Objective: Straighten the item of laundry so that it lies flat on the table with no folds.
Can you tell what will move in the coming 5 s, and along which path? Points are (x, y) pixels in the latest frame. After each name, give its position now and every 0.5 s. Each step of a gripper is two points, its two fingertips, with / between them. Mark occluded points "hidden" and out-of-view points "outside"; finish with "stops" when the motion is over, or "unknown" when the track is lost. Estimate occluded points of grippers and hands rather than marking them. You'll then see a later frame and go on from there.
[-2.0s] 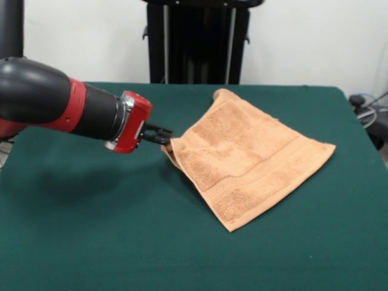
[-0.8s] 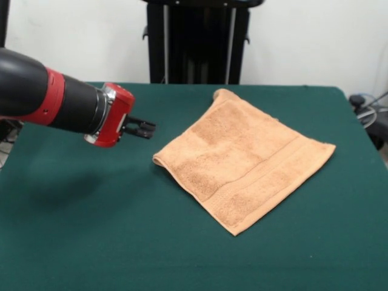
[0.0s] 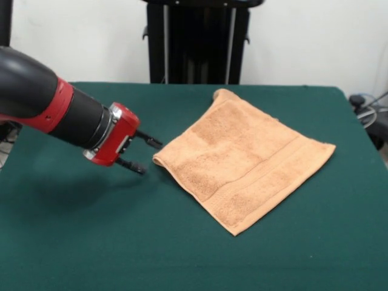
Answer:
orange towel: (239, 158) (239, 158) (239, 158) (239, 157) (240, 157) (240, 156) (240, 156) (239, 156) (235, 156) (230, 155) (228, 154)
gripper: (157, 152)/(153, 159) (161, 150)/(149, 168) (168, 147)/(156, 165) (183, 141)/(173, 159) (188, 145)/(183, 155) (184, 154)/(184, 154) (184, 154)/(184, 154) (183, 154)/(183, 154) (179, 153)/(179, 153) (172, 151)/(172, 151) (171, 147)/(171, 147)

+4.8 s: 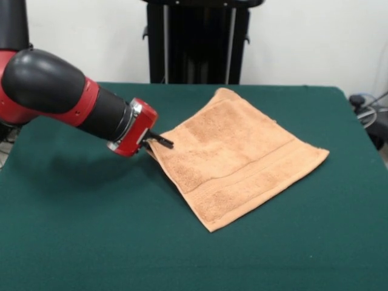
orange towel: (229, 155) (226, 154) (217, 155) (213, 156) (211, 156) (197, 155) (200, 155) (195, 159) (195, 159) (198, 158) (201, 159)
gripper: (171, 149)/(171, 149) (169, 143)/(169, 143) (161, 137)/(161, 137) (162, 134)/(162, 134) (161, 133)/(161, 133) (154, 119)/(154, 119) (162, 110)/(162, 110) (169, 123)/(155, 140) (173, 127)/(159, 145) (189, 132)/(176, 150) (200, 144)/(188, 161)

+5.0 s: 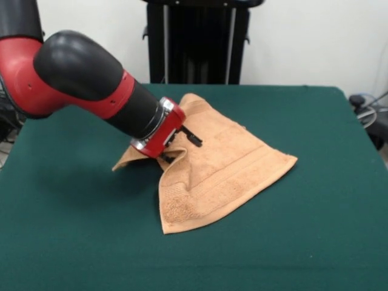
orange towel: (201, 159) (201, 160) (200, 161) (199, 161) (199, 161) (196, 161) (193, 161) stops
gripper: (200, 144)/(188, 161) (200, 150)/(188, 168) (198, 150)/(187, 168) (196, 150)/(185, 168) (194, 150)/(184, 168) (188, 147)/(178, 165) (158, 134)/(145, 152) (142, 119)/(127, 135) (144, 117)/(130, 132) (147, 127)/(133, 142) (160, 134)/(146, 149)

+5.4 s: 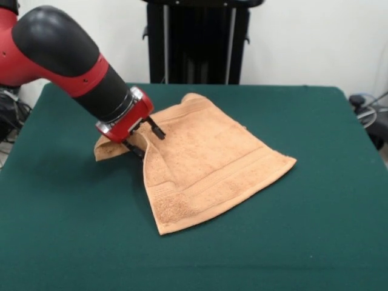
gripper: (163, 137)/(149, 153) (161, 143)/(147, 158) (166, 141)/(152, 155) (171, 142)/(157, 155) (165, 148)/(150, 161) (161, 150)/(146, 164) (161, 150)/(146, 164) (165, 143)/(150, 158) (183, 130)/(166, 144) (185, 145)/(165, 160) (217, 134)/(198, 150)

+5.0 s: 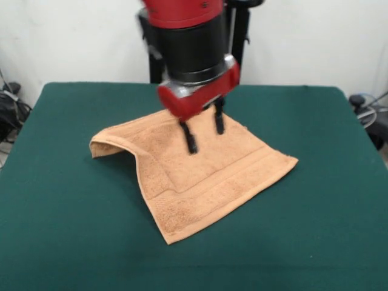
gripper: (217, 134)/(198, 150) (294, 97)/(278, 110) (318, 79)/(300, 90) (297, 84)/(278, 93) (288, 84)/(268, 93) (243, 94)/(221, 101) (202, 101)/(180, 107) (209, 114)/(186, 121) (224, 135)/(203, 141) (216, 141)/(196, 147) (191, 139)/(171, 144)

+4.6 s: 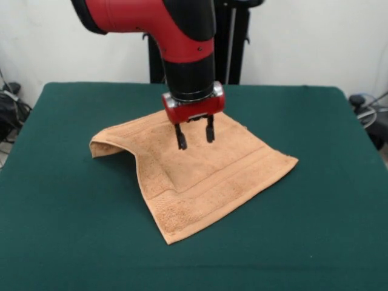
gripper: (211, 141)/(191, 147) (184, 137)/(163, 142) (153, 122)/(131, 125) (135, 110)/(113, 113) (148, 102)/(128, 106) (154, 99)/(135, 103) (156, 109)/(139, 113) (150, 110)/(132, 115) (150, 116)/(133, 121) (155, 120)/(137, 125) (160, 103)/(143, 108)

